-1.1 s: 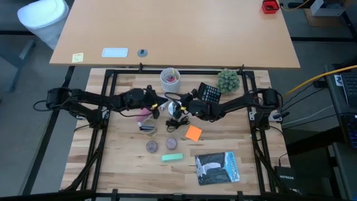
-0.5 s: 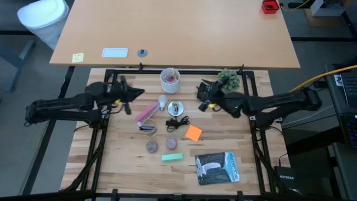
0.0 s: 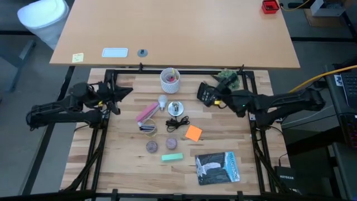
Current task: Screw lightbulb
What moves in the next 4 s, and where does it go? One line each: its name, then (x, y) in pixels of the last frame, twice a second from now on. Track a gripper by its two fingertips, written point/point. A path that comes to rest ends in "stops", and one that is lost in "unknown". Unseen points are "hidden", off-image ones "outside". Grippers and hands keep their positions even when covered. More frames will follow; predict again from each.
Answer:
robot's left gripper: (133, 87)/(133, 87) (137, 100)/(137, 100) (139, 103)/(139, 103) stops
robot's right gripper: (203, 81)/(209, 75) (215, 94)/(219, 88) (218, 102)/(221, 97) (228, 99)/(231, 94) (223, 105)/(226, 100) stops

